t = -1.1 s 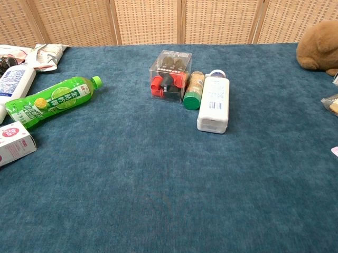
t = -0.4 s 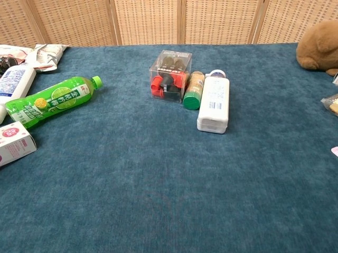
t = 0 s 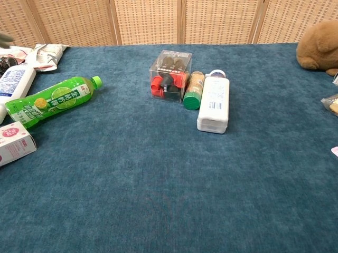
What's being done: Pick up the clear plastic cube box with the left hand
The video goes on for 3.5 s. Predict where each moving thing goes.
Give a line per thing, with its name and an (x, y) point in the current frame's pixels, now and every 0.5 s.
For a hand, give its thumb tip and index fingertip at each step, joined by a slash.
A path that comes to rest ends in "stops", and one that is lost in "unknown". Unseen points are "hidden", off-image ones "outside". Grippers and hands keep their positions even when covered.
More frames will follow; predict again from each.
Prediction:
clear plastic cube box: (171, 76) (171, 76) (171, 76) (172, 75) (174, 72) (170, 67) (142, 38) (97, 3)
left robot hand: (0, 84)/(13, 39) (87, 81)/(91, 37) (136, 66)/(132, 36) (160, 73)/(155, 42) (171, 77)/(167, 43) (167, 75)/(168, 39) (136, 47)/(133, 14) (84, 5)/(77, 0)

